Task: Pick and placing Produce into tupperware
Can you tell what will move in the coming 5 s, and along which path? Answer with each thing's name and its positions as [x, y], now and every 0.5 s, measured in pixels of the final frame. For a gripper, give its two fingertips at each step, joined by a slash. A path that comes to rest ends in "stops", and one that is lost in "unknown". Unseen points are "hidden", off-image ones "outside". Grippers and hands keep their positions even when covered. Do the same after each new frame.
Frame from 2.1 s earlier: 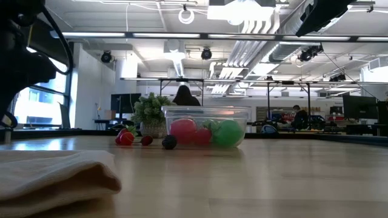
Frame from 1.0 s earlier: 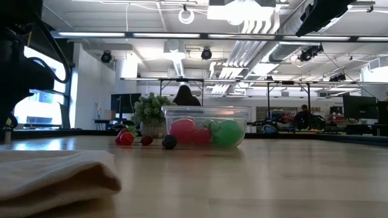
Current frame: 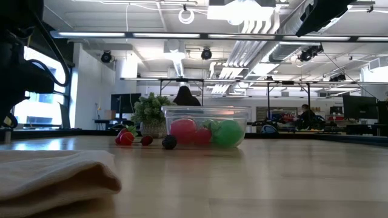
small red berry: hidden hidden hidden hidden hidden [63, 89] [136, 75] [184, 91] [188, 110] [189, 113] hidden
robot's left gripper: outside outside outside outside outside [64, 90]/[71, 89] [144, 55]/[150, 52] [184, 94]/[189, 91] [188, 110]/[194, 108] stops

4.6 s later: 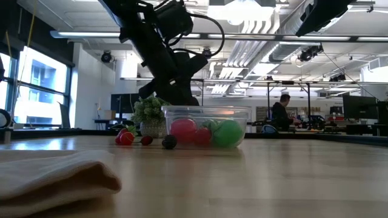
robot's left gripper: [187, 110]/[193, 108] [186, 111]/[193, 108] [180, 103]/[189, 101] [128, 89]/[139, 87] [117, 111]/[133, 110] [118, 122]/[134, 121] [117, 129]/[135, 128] [115, 137]/[133, 137] [115, 138]/[132, 139] stops

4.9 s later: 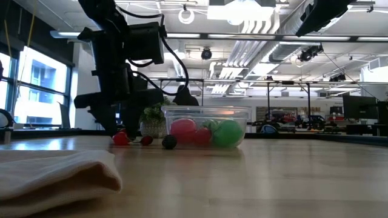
strawberry with green leaves: [124, 135] [124, 135] [124, 135] [128, 122] [148, 108] [177, 98] [184, 108] [184, 116] [184, 118] hidden hidden
robot's left gripper: [116, 139]/[132, 140] [119, 139]/[130, 140] [119, 139]/[129, 140] [121, 135]/[132, 135] [154, 88]/[163, 84] [180, 92]/[189, 87] [185, 107]/[194, 104] [176, 113]/[185, 111] [177, 112]/[186, 110] [177, 112]/[188, 110] [175, 108]/[188, 106]

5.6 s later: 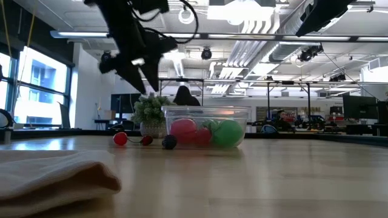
robot's left gripper: [147, 94]/[158, 91] [106, 99]/[113, 99] [115, 114]/[119, 113] [118, 124]/[123, 124] [117, 131]/[121, 131] [120, 139]/[124, 140] [119, 143]/[124, 145] stops

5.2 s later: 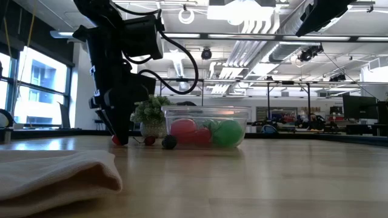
bright red cherry: [119, 139] [131, 110] [157, 76] [180, 75] [185, 95] [184, 108] [186, 115] [191, 120] [196, 124] stops
robot's left gripper: [121, 143]/[124, 144] [131, 118]/[134, 118] [158, 78]/[162, 75] [185, 75]/[189, 72] [189, 102]/[193, 100] [183, 114]/[188, 113] [184, 114]/[190, 113] [190, 108]/[196, 106] [157, 76]/[162, 74] [122, 100]/[128, 97] [122, 110]/[128, 107]

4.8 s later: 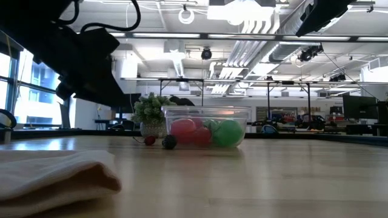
robot's left gripper: [120, 106]/[126, 103] [123, 118]/[128, 116] [138, 128]/[140, 128] [143, 132]/[142, 132] [149, 140]/[147, 140] [151, 138]/[150, 138] [153, 138]/[152, 139] [155, 145]/[154, 146] [153, 146]/[152, 147] stops

